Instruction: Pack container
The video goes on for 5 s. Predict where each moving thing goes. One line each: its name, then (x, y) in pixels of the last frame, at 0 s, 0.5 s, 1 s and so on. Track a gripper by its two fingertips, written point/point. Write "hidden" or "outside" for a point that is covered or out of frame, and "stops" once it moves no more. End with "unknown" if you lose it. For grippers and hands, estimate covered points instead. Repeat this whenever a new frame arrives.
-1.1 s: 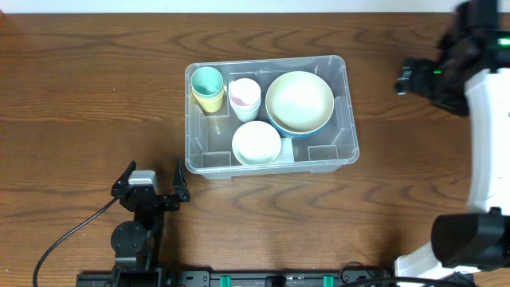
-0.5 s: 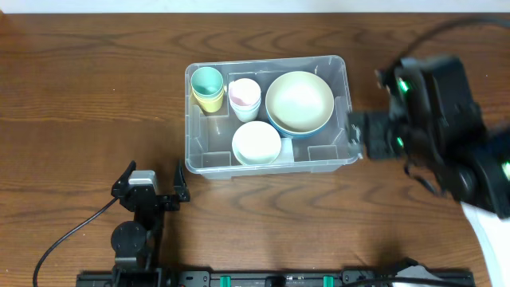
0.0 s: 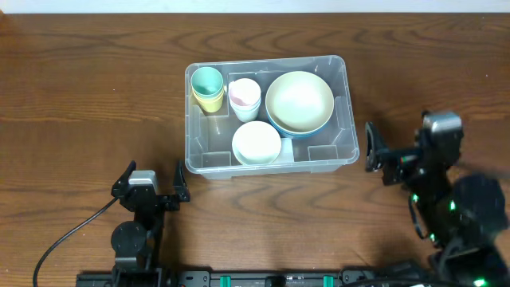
robot's right gripper: (368, 121)/(421, 111) (360, 158)/(408, 142) (357, 163)/(404, 146) (347, 169)/(390, 153) (355, 167)/(399, 155) stops

